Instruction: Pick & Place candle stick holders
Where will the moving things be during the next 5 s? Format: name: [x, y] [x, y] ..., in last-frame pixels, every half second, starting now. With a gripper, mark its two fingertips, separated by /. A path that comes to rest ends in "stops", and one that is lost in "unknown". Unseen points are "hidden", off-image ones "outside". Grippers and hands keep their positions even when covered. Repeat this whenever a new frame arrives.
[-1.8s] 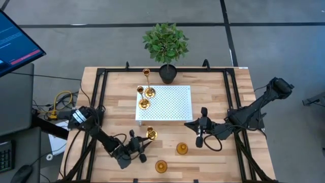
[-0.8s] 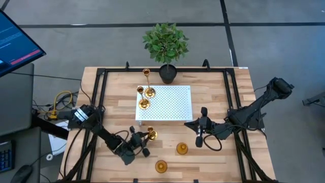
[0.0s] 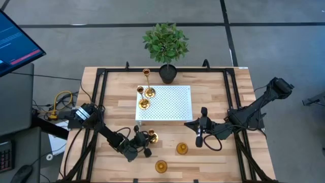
short gold candlestick holder: [152, 136] [151, 141] [150, 145] [150, 145] [151, 144] [153, 142] [153, 143] [156, 140] [156, 123] [155, 107] [157, 103]
robot's left gripper: [155, 135]/[155, 136] [155, 144]/[155, 144] [154, 145]/[154, 145] [154, 144]/[154, 145] [154, 144]/[154, 144] [157, 140]/[157, 141] [156, 142]/[156, 144] [145, 146]/[144, 148] [140, 153]/[140, 155] stops
robot's right gripper: [184, 124]/[184, 124] [183, 134]/[183, 134] [170, 136]/[170, 134] [152, 143]/[151, 136] [149, 146]/[148, 140] [148, 143]/[148, 139] [148, 142]/[148, 142] [152, 139]/[152, 139] [149, 117]/[149, 117] [149, 100]/[149, 99] [151, 93]/[151, 93]

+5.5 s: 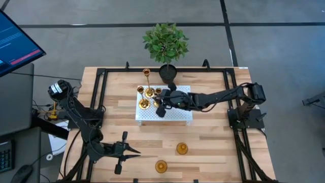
amber glass candle holder: [182, 148] [182, 148] [182, 148] [182, 148] [182, 148] [183, 148] [184, 148] [181, 147] [176, 126] [176, 105] [177, 94]
robot's left gripper: [141, 153]/[140, 155] [141, 153]/[140, 155] [139, 156]/[138, 158] [142, 158]/[141, 160] stops
robot's right gripper: [153, 98]/[154, 95] [162, 103]/[164, 97] [185, 121]/[185, 117] [192, 146]/[192, 145] [183, 154]/[183, 151] [184, 153]/[184, 147] [185, 148]/[185, 148] [184, 145]/[184, 145] [176, 125]/[176, 125] [175, 100]/[175, 100] [178, 89]/[178, 89]

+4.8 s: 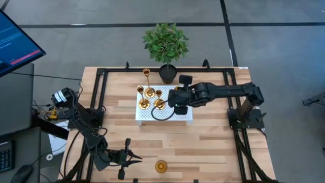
robot's left gripper: [142, 159]/[142, 161] [142, 159]/[142, 161] [142, 159]/[142, 161] [142, 159]/[142, 161] [142, 159]/[142, 161] [142, 159]/[142, 161] [142, 159]/[142, 161] [142, 159]/[142, 161] [142, 162]/[141, 164] [141, 165]/[140, 167] [141, 170]/[141, 172]
robot's right gripper: [176, 91]/[176, 91] [181, 87]/[181, 87] [183, 87]/[183, 87] [181, 88]/[181, 88] [180, 89]/[180, 89] [179, 92]/[179, 90] [177, 94]/[178, 87] [189, 125]/[189, 125] [183, 153]/[183, 153] [167, 165]/[167, 165] [165, 176]/[165, 176]

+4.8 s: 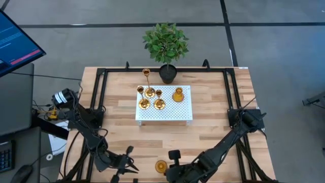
amber glass candle holder: [161, 166] [161, 166] [161, 166] [167, 160] [175, 146] stops
robot's left gripper: [138, 171]/[138, 173] [149, 170]/[148, 172] [158, 177]/[158, 177] [167, 167]/[167, 167] [173, 149]/[174, 149] [167, 161]/[167, 161] [155, 160]/[155, 160] [154, 156]/[154, 156] stops
robot's right gripper: [164, 174]/[164, 174] [167, 178]/[167, 178] [166, 176]/[166, 176] [166, 175]/[166, 175] [171, 171]/[171, 171] [181, 158]/[181, 158] [181, 150]/[181, 150] [184, 146]/[184, 146] [185, 147]/[185, 147] [181, 143]/[181, 143] [178, 145]/[178, 145]

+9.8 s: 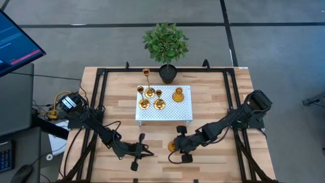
amber glass candle holder: [174, 146] [175, 144] [177, 143] [178, 141] [177, 142] [177, 142] [178, 142] [179, 143] [178, 139] [177, 124] [180, 111]
robot's right gripper: [175, 149]/[174, 146] [176, 145]/[176, 145] [179, 142]/[179, 142] [181, 145]/[181, 145] [179, 145]/[179, 141] [179, 143]/[178, 141] [179, 141]/[179, 141] [180, 140]/[180, 140] [178, 138]/[178, 138] [178, 121]/[178, 121] [180, 106]/[180, 106]

